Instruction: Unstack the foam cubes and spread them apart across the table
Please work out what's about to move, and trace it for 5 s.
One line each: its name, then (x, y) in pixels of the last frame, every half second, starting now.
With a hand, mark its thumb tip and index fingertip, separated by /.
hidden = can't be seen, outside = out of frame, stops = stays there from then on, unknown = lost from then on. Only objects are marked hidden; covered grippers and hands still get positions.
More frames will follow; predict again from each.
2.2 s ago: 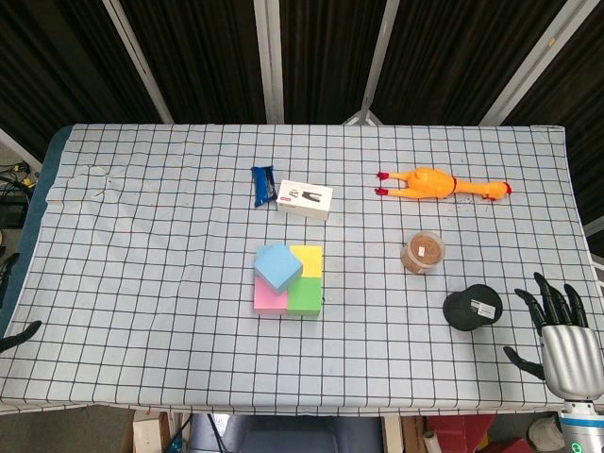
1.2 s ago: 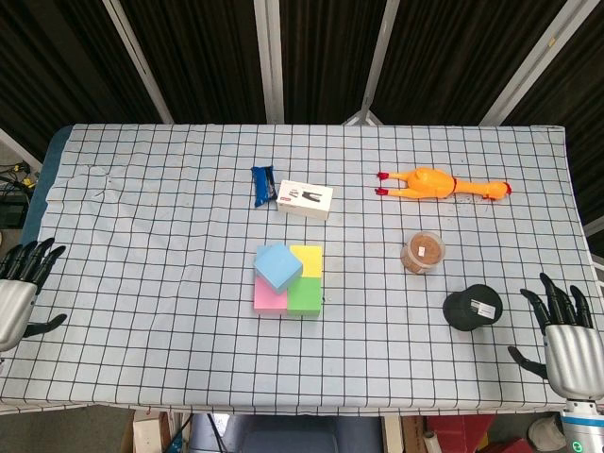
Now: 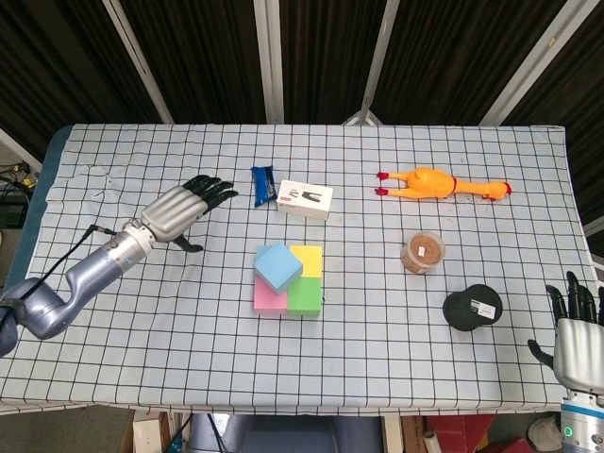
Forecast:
light blue foam cube: (278, 268) (278, 268) (279, 268) (276, 266) (237, 245) (168, 214) (139, 211) (113, 210) stops
light blue foam cube: (272, 263) (272, 263) (272, 263) hidden hidden (266, 261) (266, 261) (266, 261) (266, 261) (273, 260) (281, 255)
yellow foam cube: (305, 262) (305, 262) (305, 262) (304, 262) (304, 261) (304, 261) (304, 261) (304, 261) (304, 261) (311, 258) (320, 253)
left robot hand: (201, 248)/(237, 193) (239, 267)/(281, 217) (258, 279)/(304, 231) (264, 286)/(308, 246) (228, 264)/(265, 231) (159, 231)/(196, 191) (161, 236)/(198, 183) (170, 268)/(206, 213) (181, 309)/(221, 258) (219, 322)/(259, 275) (241, 321)/(282, 275)

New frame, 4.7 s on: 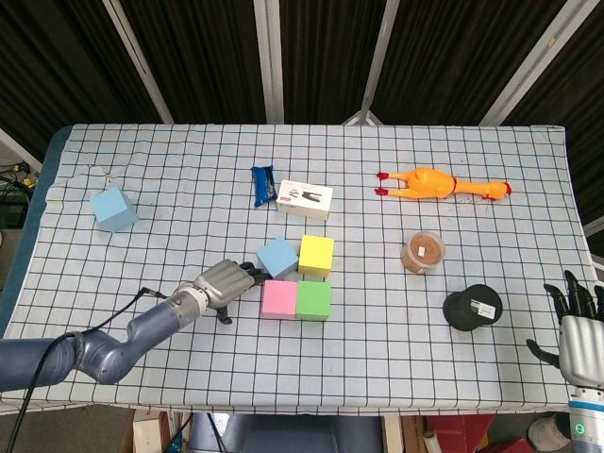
light blue foam cube: (277, 259) (283, 253) (287, 249) (287, 249) (287, 249) (287, 249) (287, 249) (287, 249) (288, 250) (276, 237) (241, 214)
pink foam cube: (279, 300) (282, 300) (283, 299) (282, 295) (254, 286) (215, 286) (194, 291) stops
yellow foam cube: (315, 256) (323, 250) (327, 247) stops
left robot hand: (230, 322)/(270, 277) (248, 321)/(289, 275) (261, 316)/(302, 273) (263, 309)/(300, 272) (235, 301)/(268, 264) (192, 303)/(228, 259) (188, 291)/(226, 238) (238, 270)/(275, 219) (273, 276)/(312, 231) (266, 254)/(299, 216) (239, 231)/(270, 184)

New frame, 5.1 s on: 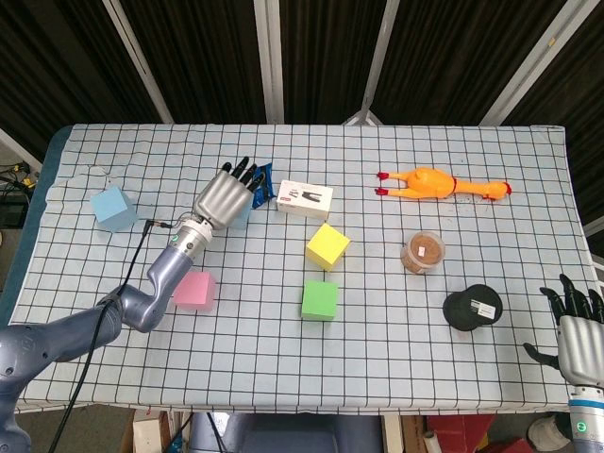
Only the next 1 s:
left robot hand: (233, 226)/(263, 176) (249, 246)/(282, 189) (101, 292)/(91, 224)
right robot hand: (525, 344)/(542, 289) (524, 344)/(540, 289) (515, 345)/(527, 289)

